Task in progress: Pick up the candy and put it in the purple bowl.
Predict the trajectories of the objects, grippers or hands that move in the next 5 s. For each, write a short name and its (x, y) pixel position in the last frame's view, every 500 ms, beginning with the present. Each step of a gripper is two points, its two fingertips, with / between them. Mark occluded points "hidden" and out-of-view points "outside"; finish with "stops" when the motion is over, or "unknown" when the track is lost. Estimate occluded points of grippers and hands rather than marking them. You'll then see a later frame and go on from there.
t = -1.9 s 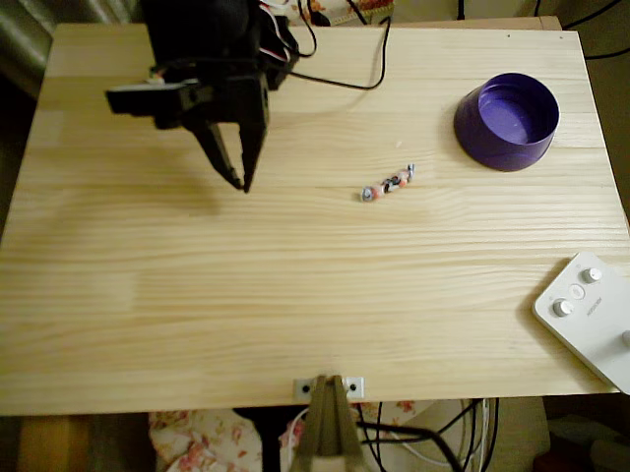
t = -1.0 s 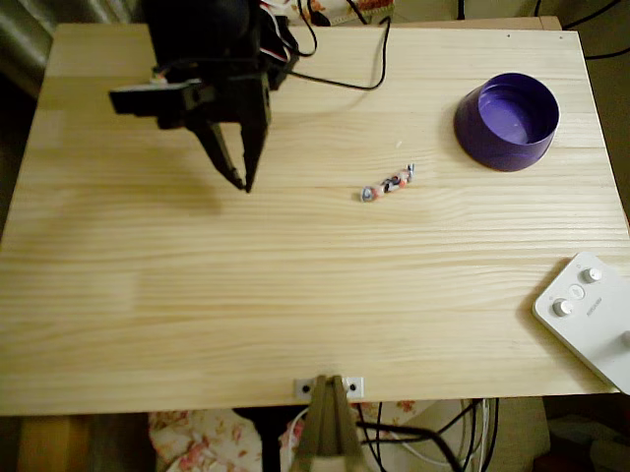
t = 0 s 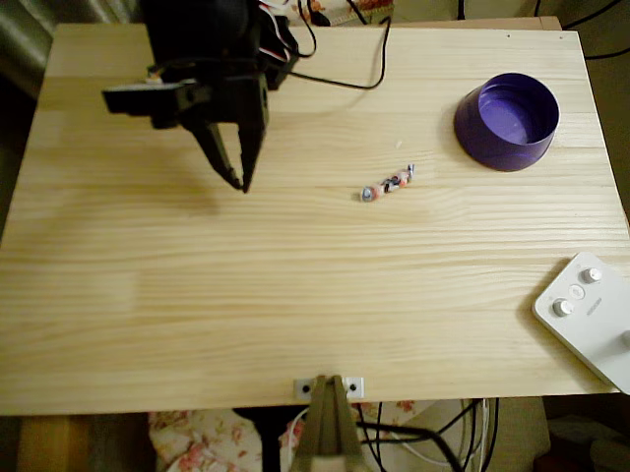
gripper: (245, 191)/(244, 191) (247, 191)/(246, 191) (259, 190)/(258, 190) (301, 176)/(300, 176) (336, 171)/(335, 171) (353, 184)/(353, 185) (374, 194)/(374, 195) (391, 162)/(399, 174) (384, 161)/(397, 179) (385, 167)/(397, 184) (391, 179)/(402, 196)

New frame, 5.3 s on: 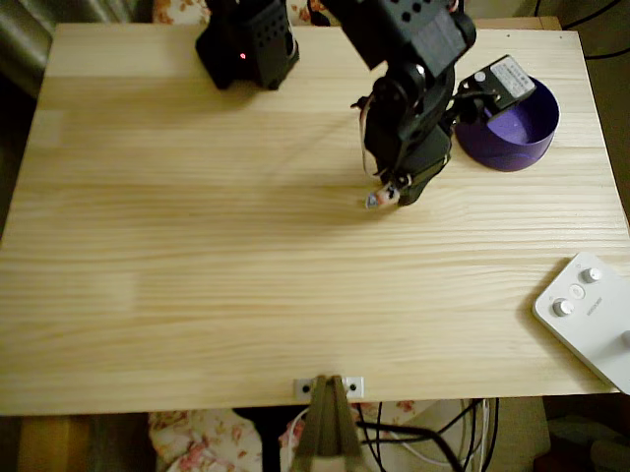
wrapped candy: (393, 192) (388, 183) (402, 151) (476, 104) (524, 72) (548, 57) (547, 72) (543, 72) (526, 121) stops
gripper: (387, 185)/(397, 201) (383, 182)/(387, 189) (396, 155)/(399, 162) (467, 110)/(471, 117) (517, 78)/(521, 84) (542, 62)/(547, 68) (542, 76)/(547, 82) (539, 76)/(544, 83) (539, 85)/(549, 97) (517, 98)/(517, 99) (425, 182)/(425, 182)

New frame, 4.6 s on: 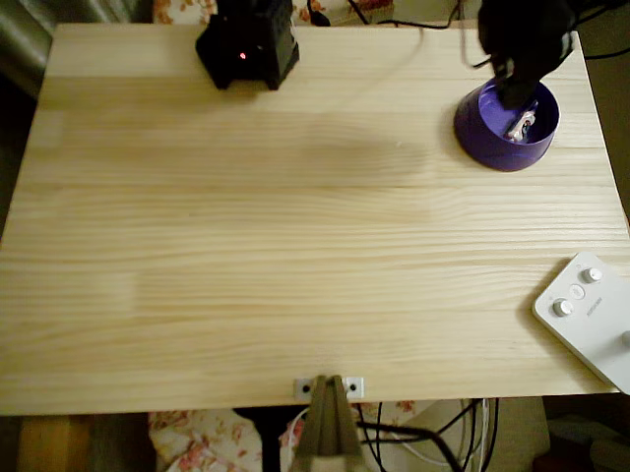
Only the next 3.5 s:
gripper: (507, 108)/(508, 110) (400, 194)/(399, 194) (297, 218)/(296, 219) (231, 208)/(230, 208) (231, 193)/(230, 193) (239, 193)/(238, 193) stops

